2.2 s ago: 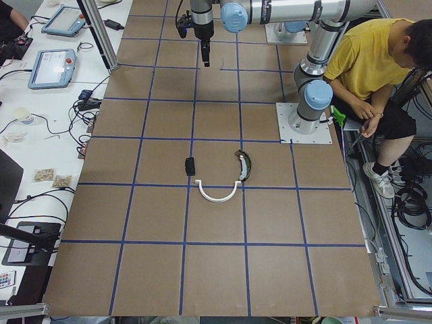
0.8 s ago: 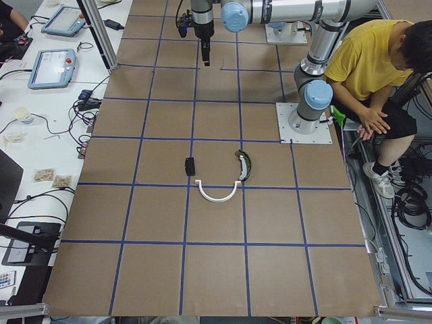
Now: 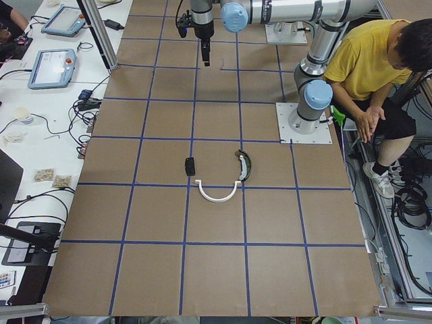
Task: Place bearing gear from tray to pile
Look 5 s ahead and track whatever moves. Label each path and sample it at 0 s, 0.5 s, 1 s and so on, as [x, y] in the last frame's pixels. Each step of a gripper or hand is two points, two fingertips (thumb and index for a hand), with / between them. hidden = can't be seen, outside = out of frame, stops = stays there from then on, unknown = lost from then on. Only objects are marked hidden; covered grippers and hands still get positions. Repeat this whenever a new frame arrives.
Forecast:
hand on the left: [373, 125]/[371, 138] [373, 126]/[371, 139] [371, 126]/[370, 138] [368, 126]/[368, 135] [364, 126]/[365, 132] [361, 126]/[363, 132] [359, 127]/[360, 132] [359, 127]/[358, 134] [360, 127]/[360, 133] stops
robot's right gripper: outside outside outside outside outside outside [197, 28]/[196, 25] [209, 64]/[208, 61] [210, 70]/[209, 66] [198, 31]/[197, 21] outside

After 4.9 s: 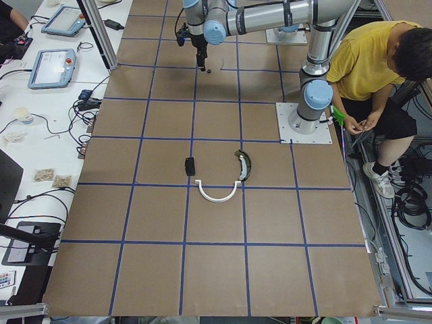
small black bearing gear: [209, 71] [209, 71] [209, 71] [209, 71] [209, 71] [209, 71] [200, 84] [190, 99] [195, 124] [206, 153] [211, 168]
hand on the left: [362, 127]/[362, 132] [361, 127]/[360, 132] [360, 128]/[359, 133] [360, 127]/[360, 132] [362, 126]/[363, 130] [360, 129]/[360, 133] [361, 128]/[361, 133] [363, 127]/[364, 131] [364, 126]/[365, 131] [365, 125]/[365, 130] [385, 103]/[386, 107]
robot's left gripper: [204, 71]/[206, 59] [204, 68]/[207, 57] [205, 72]/[208, 62] [206, 75]/[210, 65] [208, 76]/[210, 68] [209, 75]/[210, 71] [204, 74]/[204, 72] [189, 94]/[189, 91] [196, 133]/[196, 129] [209, 161]/[209, 156] [212, 172]/[212, 167]
robot's right gripper: [198, 0]/outside outside outside outside outside outside outside outside outside [200, 45]/[201, 42] [217, 74]/[217, 71]

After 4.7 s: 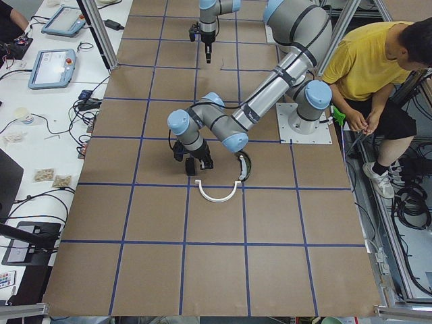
small black bearing gear: [209, 61] [215, 74] hidden hidden hidden [217, 79] [217, 79] [217, 79] [217, 79] [214, 79] [210, 80]
hand on the left: [366, 125]/[365, 130] [400, 85]/[403, 89] [408, 74]/[411, 78] [401, 80]/[403, 85] [385, 100]/[387, 105] [366, 124]/[368, 130] [358, 134]/[360, 140] stops
hand on the right: [366, 126]/[365, 133] [362, 126]/[362, 133] [361, 127]/[362, 134] [362, 127]/[362, 135] [360, 127]/[361, 136] [358, 127]/[359, 136] stops
robot's left gripper: [212, 167]/[212, 163] [213, 172]/[212, 168] [210, 176]/[210, 161] [193, 147]/[196, 132] [189, 102]/[193, 89] [201, 80]/[204, 69] [210, 81]/[212, 70] [214, 83]/[215, 72] [215, 83]/[216, 74] [215, 84]/[216, 79] [211, 82]/[212, 79]
robot's right gripper: [209, 62]/[209, 60] [217, 75]/[216, 72] [197, 53]/[197, 43] [192, 0]/outside outside outside stops

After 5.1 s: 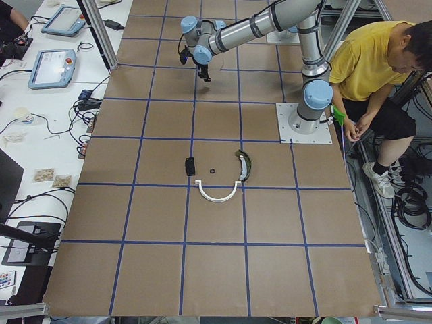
small black bearing gear: [209, 80] [204, 106] [200, 133] [202, 151] [210, 163] stops
robot's left gripper: [207, 82]/[208, 79] [189, 105]/[190, 102] [191, 136]/[191, 133] [203, 158]/[203, 154] [209, 166]/[209, 162] [211, 168]/[211, 164] [211, 172]/[210, 161] [207, 172]/[207, 155] [186, 141]/[190, 125] [189, 87]/[191, 73] [201, 65]/[201, 51]

